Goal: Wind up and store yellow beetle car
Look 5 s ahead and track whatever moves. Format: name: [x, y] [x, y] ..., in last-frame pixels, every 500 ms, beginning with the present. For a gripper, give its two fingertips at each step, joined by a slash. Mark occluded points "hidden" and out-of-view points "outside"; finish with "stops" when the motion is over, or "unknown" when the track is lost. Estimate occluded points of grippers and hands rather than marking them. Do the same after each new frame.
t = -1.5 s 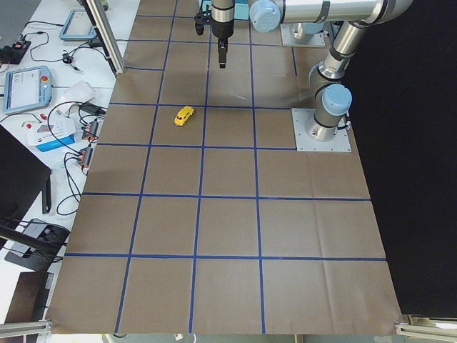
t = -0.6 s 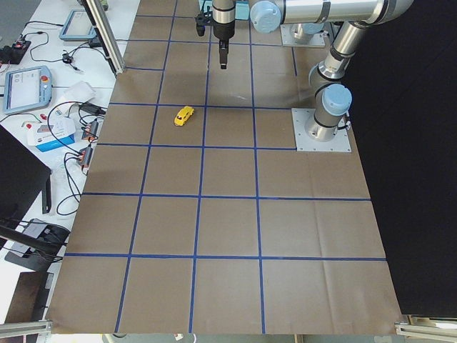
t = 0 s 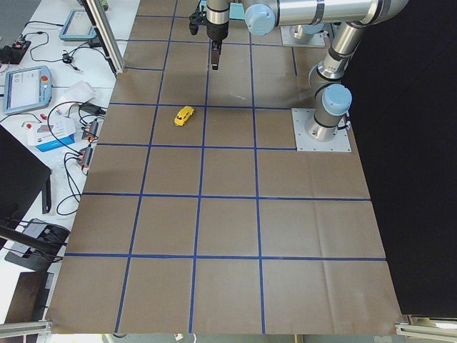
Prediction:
robot's left gripper: [215, 70]/[218, 55] [203, 68]/[213, 56] [192, 68]/[210, 61] [188, 67]/[210, 67] [193, 65]/[215, 66] [188, 66]/[209, 69] [180, 73]/[199, 78] [178, 82]/[196, 87] [174, 92]/[192, 98] [173, 101]/[190, 106] [179, 106]/[195, 112]

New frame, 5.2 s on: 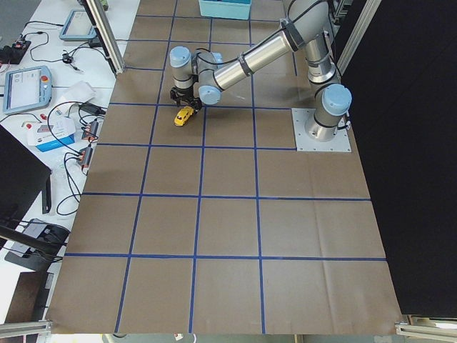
yellow beetle toy car: [184, 116] [184, 116] [184, 116] [184, 116] [184, 116] [182, 115] [181, 112] [182, 108] [184, 104] stops
robot's left gripper: [180, 107]/[196, 113] [178, 107]/[193, 115] [179, 109]/[195, 115] [180, 110]/[195, 116] [182, 111]/[193, 117] [183, 112]/[190, 116] [178, 108]/[186, 111] [180, 98]/[188, 102] [183, 97]/[191, 101] [185, 101]/[193, 104] [187, 104]/[195, 107]

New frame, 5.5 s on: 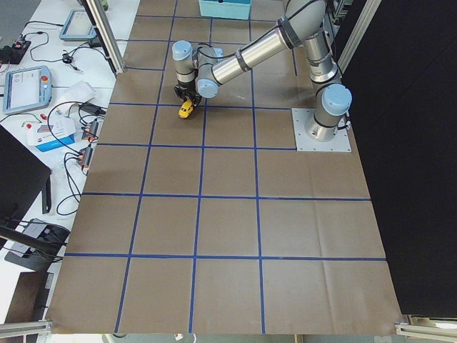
yellow beetle toy car: [187, 108] [186, 109] [185, 110] [184, 110] [184, 111] [184, 111] [184, 112] [184, 113] [183, 114] [181, 116] [180, 119]
robot's left gripper: [187, 105]/[195, 108] [187, 106]/[195, 109] [185, 107]/[193, 110] [184, 107]/[192, 109] [184, 107]/[192, 110] [184, 108]/[192, 111] [183, 108]/[191, 111] [183, 109]/[191, 112] [183, 111]/[191, 114] [181, 112]/[189, 115] [180, 116]/[188, 119]

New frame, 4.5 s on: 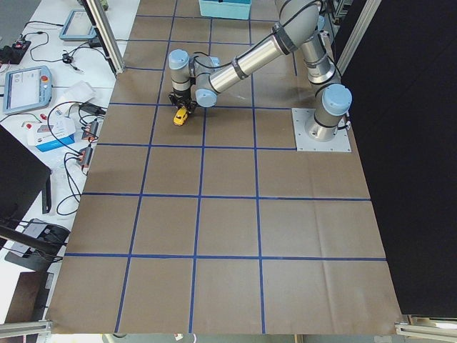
yellow beetle toy car: [181, 116] [180, 119] [179, 121] [178, 124] [177, 126] [175, 130] [173, 133] [171, 136] [171, 138] [171, 140] [178, 130]
robot's left gripper: [181, 112]/[189, 115] [180, 116]/[188, 119] [179, 118]/[187, 121] [178, 120]/[186, 124] [177, 123]/[185, 127] [176, 126]/[184, 130] [174, 129]/[182, 133] [173, 132]/[180, 137] [171, 135]/[179, 139] [171, 137]/[180, 141] [168, 134]/[183, 142]

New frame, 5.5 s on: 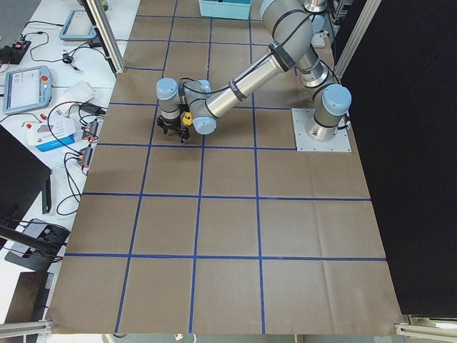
yellow beetle toy car: [189, 116] [208, 94] [226, 72] [242, 53] [254, 36] [260, 29] hidden hidden hidden hidden hidden
robot's left gripper: [167, 134]/[183, 141] [167, 134]/[183, 141] [168, 133]/[183, 141] [168, 133]/[183, 141] [167, 131]/[183, 139] [166, 125]/[184, 132] [162, 122]/[182, 123] [162, 115]/[182, 110] [172, 99]/[189, 89] [190, 81]/[200, 67] [208, 77]/[210, 61]
robot's right gripper: [221, 1]/outside [221, 1]/outside [221, 1]/outside [221, 1]/outside [221, 1]/outside [221, 1]/outside [222, 0]/outside [237, 4]/outside [249, 7]/[242, 1] [250, 2]/outside [252, 8]/[242, 4]

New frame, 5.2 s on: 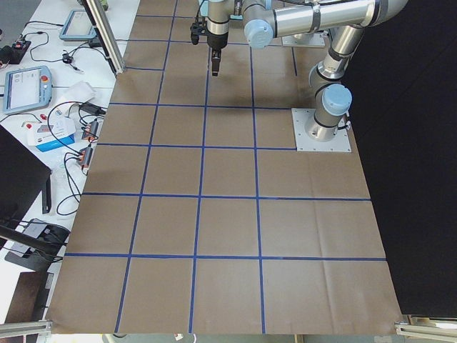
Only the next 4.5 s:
robot's left gripper: [216, 76]/[216, 60] [223, 76]/[223, 61] [223, 72]/[222, 56] stops
robot's right gripper: [254, 12]/[244, 7] [260, 17]/[249, 14] [265, 22]/[254, 20] [263, 20]/[252, 17] [264, 22]/[254, 19] [265, 25]/[255, 22] stops

